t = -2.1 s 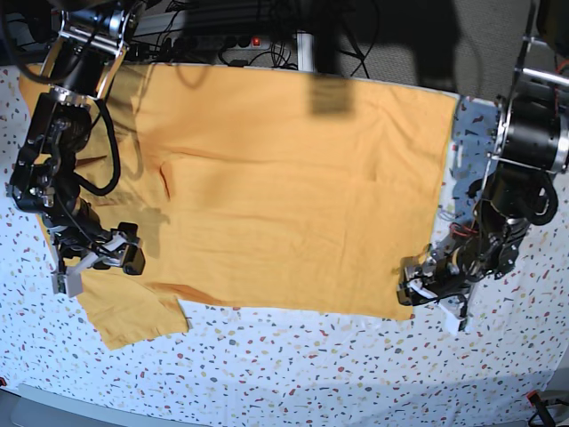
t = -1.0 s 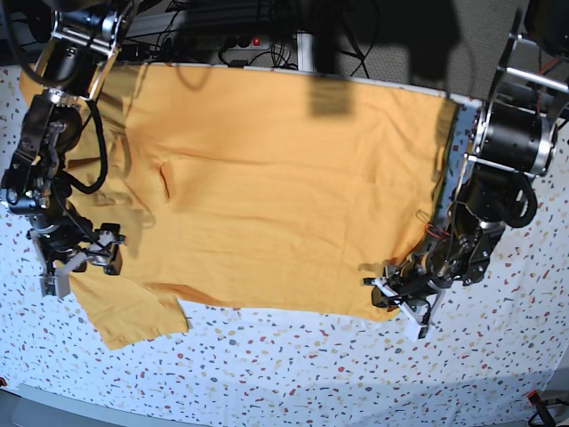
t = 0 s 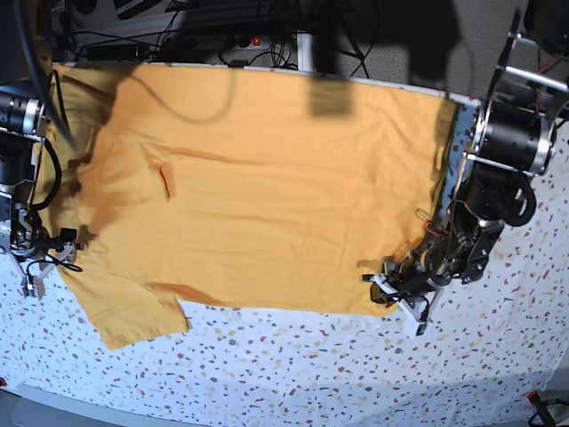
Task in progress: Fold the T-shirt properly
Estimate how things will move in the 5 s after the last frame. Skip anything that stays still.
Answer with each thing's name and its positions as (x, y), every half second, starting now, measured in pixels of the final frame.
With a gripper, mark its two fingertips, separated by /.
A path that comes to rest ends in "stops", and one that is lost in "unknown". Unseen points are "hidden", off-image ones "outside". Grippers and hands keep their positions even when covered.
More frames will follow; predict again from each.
robot's right gripper: (80, 263)/(55, 262) (73, 252)/(49, 247) (79, 249)/(73, 248) (63, 266)/(52, 265) (37, 234)/(7, 231) (48, 229)/(21, 220) (80, 246)/(53, 238) (70, 268)/(43, 257) (61, 277)/(36, 263) (68, 277)/(41, 267) (76, 267)/(64, 263)

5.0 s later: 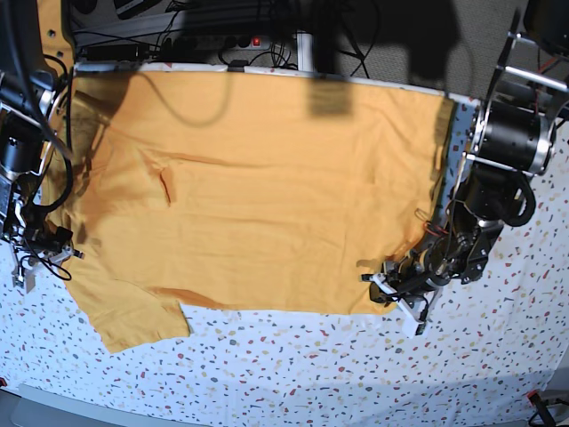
robot's left gripper: (375, 298)/(374, 298) (375, 298)/(374, 298) (372, 302)/(371, 302) (359, 284)/(357, 283) (380, 298)/(378, 298) (378, 299)/(377, 299) (378, 299)/(377, 299) (378, 299)/(377, 298) (378, 299)/(377, 298) (378, 299)/(377, 298) (378, 290)/(377, 289)
robot's right gripper: (76, 267)/(64, 263) (74, 259)/(74, 259) (51, 259)/(50, 259) (47, 234)/(47, 234) (31, 227)/(30, 227) (51, 251)/(29, 255) (69, 238)/(51, 255) (76, 247)/(64, 259) (75, 252)/(75, 252) (81, 252)/(80, 252) (69, 263)/(68, 263)

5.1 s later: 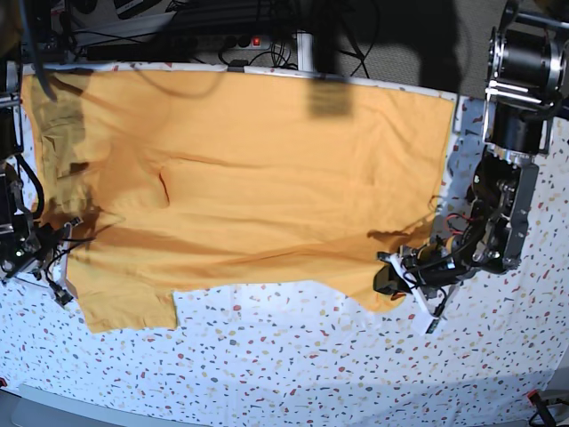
orange T-shirt: (237, 184) (237, 174) (236, 170) (236, 169) (236, 168) (237, 168) (237, 168) (237, 168) (236, 166) (235, 159) (235, 156)
robot's left gripper: (378, 287)/(376, 286) (381, 266)/(380, 265) (391, 234)/(389, 233) stops
robot's right gripper: (68, 255)/(68, 255) (54, 224)/(53, 225) (53, 204)/(53, 204) (45, 203)/(45, 203) (58, 202)/(46, 223) (59, 205)/(49, 227) (76, 209)/(68, 225) (74, 212)/(73, 213) (62, 211)/(62, 211) (58, 188)/(58, 189) (73, 141)/(62, 163)

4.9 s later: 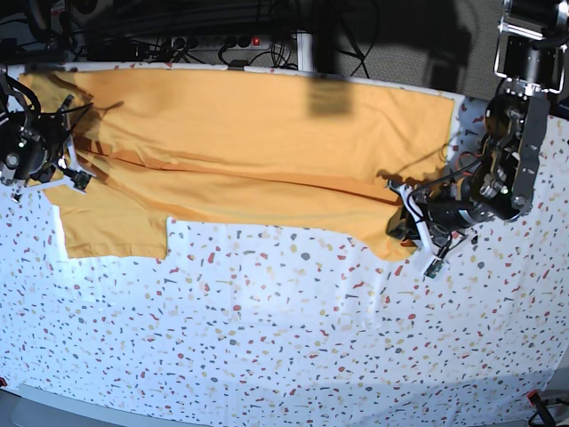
robot's left gripper: (390, 232)/(389, 231) (390, 232)/(389, 231) (390, 232)/(389, 231) (389, 233)/(388, 232) (391, 232)/(389, 231) (413, 212)/(397, 203) (416, 262)/(398, 253) (410, 245)/(393, 239) (400, 244)/(395, 242) (394, 253)/(394, 252) (396, 231)/(395, 231)
robot's right gripper: (70, 146)/(64, 157) (85, 163)/(72, 185) (100, 246)/(82, 256) (98, 251)/(80, 255) (94, 241)/(93, 241) (94, 241)/(94, 241) (94, 241)/(94, 241) (97, 243)/(96, 243) (97, 243)/(96, 243) (97, 255)/(97, 255) (73, 253)/(73, 253)

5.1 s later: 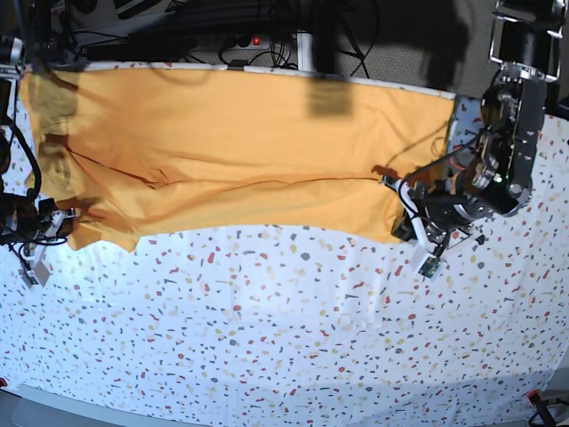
orange T-shirt: (234, 154) (234, 146) (233, 142) (233, 140) (233, 140) (233, 140) (233, 140) (233, 140) (233, 140) (234, 142) (235, 144)
robot's left gripper: (394, 231)/(393, 231) (389, 215)/(388, 215) (408, 179)/(407, 179) (411, 159)/(410, 158) (415, 155)/(408, 150) (419, 158)/(412, 152) (428, 167)/(415, 157) (440, 199)/(425, 191) (374, 178)/(362, 171) (379, 130)/(369, 123) (392, 132)/(382, 124)
robot's right gripper: (77, 238)/(77, 238) (48, 189)/(48, 189) (57, 120)/(56, 121) (61, 111)/(61, 111) (60, 172)/(59, 172) (86, 159)/(76, 165) (53, 184)/(24, 192) (73, 211)/(45, 218) (94, 205)/(67, 213) (102, 201)/(76, 209) (116, 137)/(90, 145)

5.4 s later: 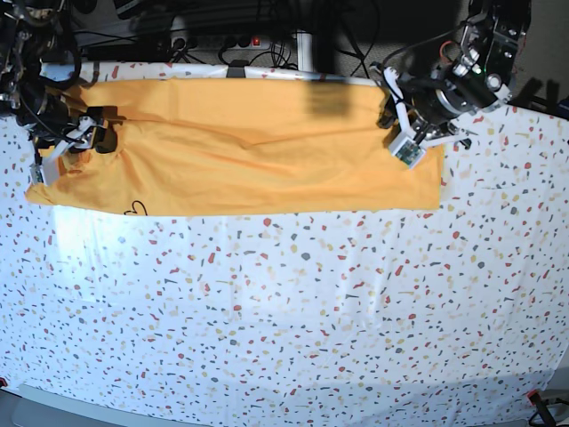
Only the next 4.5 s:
orange T-shirt: (236, 146) (241, 167) (247, 186) (251, 205) (254, 209) stops
robot's left gripper: (390, 135)/(380, 127) (388, 152)/(378, 146) (394, 175)/(384, 169) (408, 218)/(399, 212) (415, 235)/(405, 230) (431, 294)/(412, 286) (466, 251)/(444, 248) (462, 235)/(448, 240) (464, 223)/(449, 226) (431, 219)/(418, 223)
robot's right gripper: (119, 151)/(96, 156) (131, 160)/(106, 164) (146, 197)/(122, 197) (145, 202)/(121, 202) (136, 207)/(112, 206) (139, 224)/(116, 224) (137, 261)/(112, 270) (149, 236)/(119, 255) (153, 223)/(123, 243) (153, 223)/(123, 243)

